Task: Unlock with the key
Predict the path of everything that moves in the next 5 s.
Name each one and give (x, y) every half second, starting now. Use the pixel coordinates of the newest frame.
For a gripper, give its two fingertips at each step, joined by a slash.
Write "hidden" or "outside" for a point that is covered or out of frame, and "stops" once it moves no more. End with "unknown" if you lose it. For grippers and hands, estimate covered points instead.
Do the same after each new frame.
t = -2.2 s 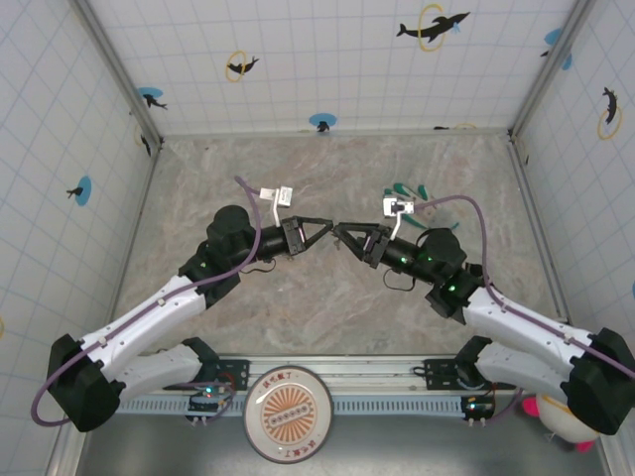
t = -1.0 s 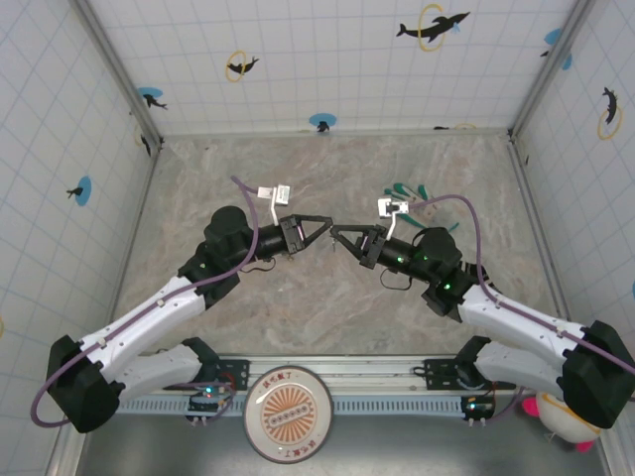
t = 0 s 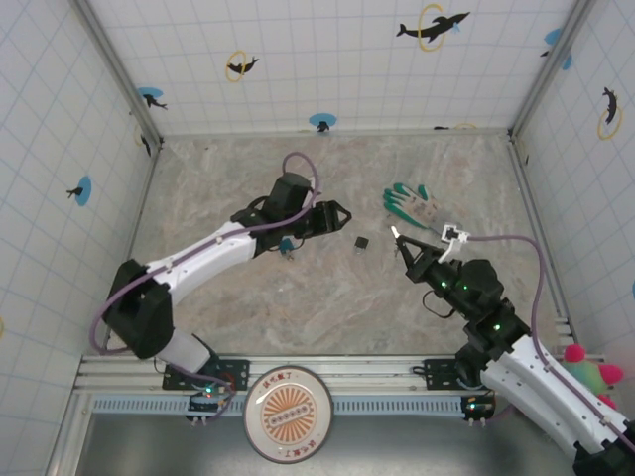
small keys on a ring: (396, 239) (412, 248) (416, 249) stops
robot's left gripper: (329, 223)/(350, 217) (351, 225)/(372, 221) (357, 231)/(377, 227) (364, 235)/(382, 232) (374, 242)/(390, 240) (370, 249)/(386, 249) (348, 252)/(364, 254) (339, 247)/(362, 246) (338, 249)/(360, 246) (342, 242)/(360, 240) (337, 243)/(354, 245)
robot's right gripper: (398, 238)/(399, 238) (414, 245)/(414, 245) (418, 248)/(419, 248) stops

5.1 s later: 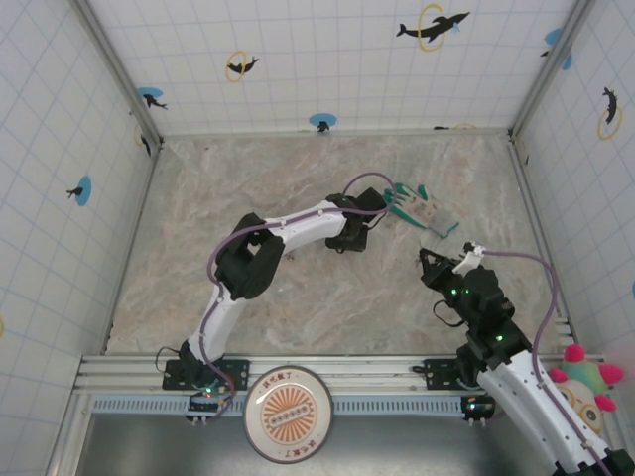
small keys on a ring: (420, 252) (418, 252) (415, 252) (393, 256) (371, 258) (352, 252) (336, 246) stops
robot's left gripper: (338, 243)/(354, 246) (343, 245)/(353, 246) (330, 247)/(341, 246) (318, 242)/(329, 240) (315, 232)/(325, 228) (315, 232)/(324, 227) (317, 231)/(326, 225) (319, 231)/(328, 225) (319, 231)/(328, 225) (315, 230)/(324, 223) (310, 232)/(318, 226)
robot's right gripper: (422, 250)/(422, 251) (422, 252)/(422, 252) (417, 250)/(418, 250) (396, 255)/(397, 255) (374, 258)/(375, 258) (355, 251)/(356, 250) (336, 244)/(337, 244) (333, 243)/(333, 243) (332, 243)/(333, 244) (331, 249)/(332, 249) (335, 249)/(336, 249)

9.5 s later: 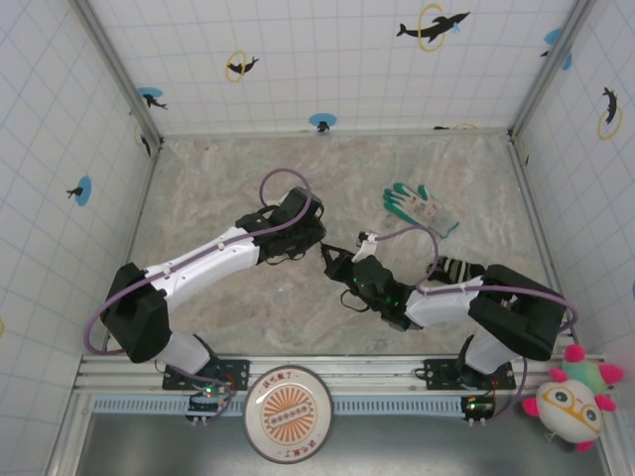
robot's right gripper: (325, 246)/(326, 246) (326, 242)/(327, 242) (325, 240)/(325, 240) (324, 237)/(324, 238) (325, 237)/(326, 238) (327, 235)/(328, 235) (327, 235)/(328, 235) (328, 234)/(329, 234) (329, 234)/(331, 234) (345, 240)/(351, 241) (334, 248)/(340, 249)

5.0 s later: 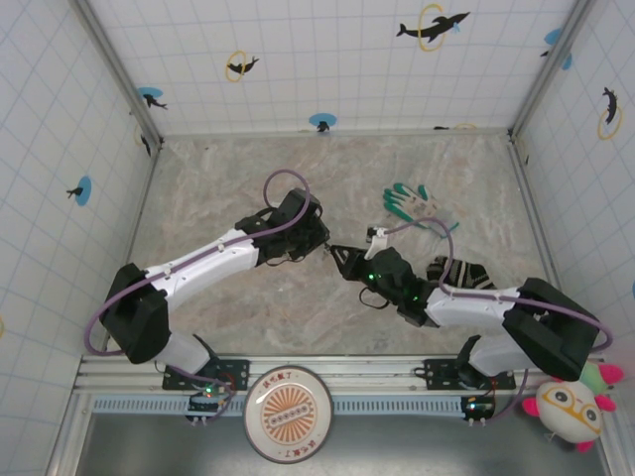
small keys on a ring: (326, 248) (326, 247) (325, 246) (324, 241) (324, 236) (327, 234) (329, 237) stops
robot's left gripper: (318, 238)/(327, 232) (319, 238)/(327, 232) (318, 237)/(326, 231) (319, 234)/(327, 227) (318, 229)/(326, 223) (319, 228)/(327, 221) (323, 231)/(330, 225) (326, 233)/(333, 226) stops
robot's right gripper: (333, 247)/(339, 248) (327, 245)/(332, 246) (328, 245)/(329, 245) (329, 239)/(330, 240) (328, 233)/(328, 233) (328, 232)/(328, 232) (334, 237)/(339, 237) (337, 242)/(345, 242) (334, 244)/(341, 244) (333, 241)/(339, 241) (335, 235)/(335, 235)

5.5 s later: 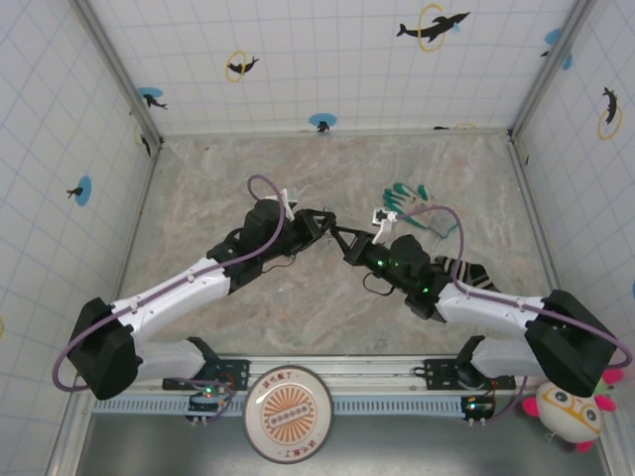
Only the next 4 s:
small keys on a ring: (331, 232) (329, 233) (332, 243) (334, 246) (336, 245) (337, 243) (341, 240) (351, 234) (361, 229)
small black padlock: (328, 217) (326, 217) (327, 228) (330, 233) (333, 233) (334, 231) (340, 231) (351, 235) (362, 239)
robot's left gripper: (328, 222)/(334, 217) (326, 222)/(331, 217) (326, 231)/(332, 225) (329, 240)/(335, 233) (331, 240)/(338, 233) (334, 237)/(340, 230) (333, 237)/(344, 224) (327, 233)/(340, 221) (317, 236)/(327, 228)
robot's right gripper: (334, 228)/(334, 228) (333, 229)/(333, 229) (339, 244)/(350, 243) (338, 243)/(351, 241) (333, 244)/(346, 242) (335, 237)/(341, 237) (338, 234)/(343, 233) (350, 234)/(355, 233) (362, 224)/(367, 223)

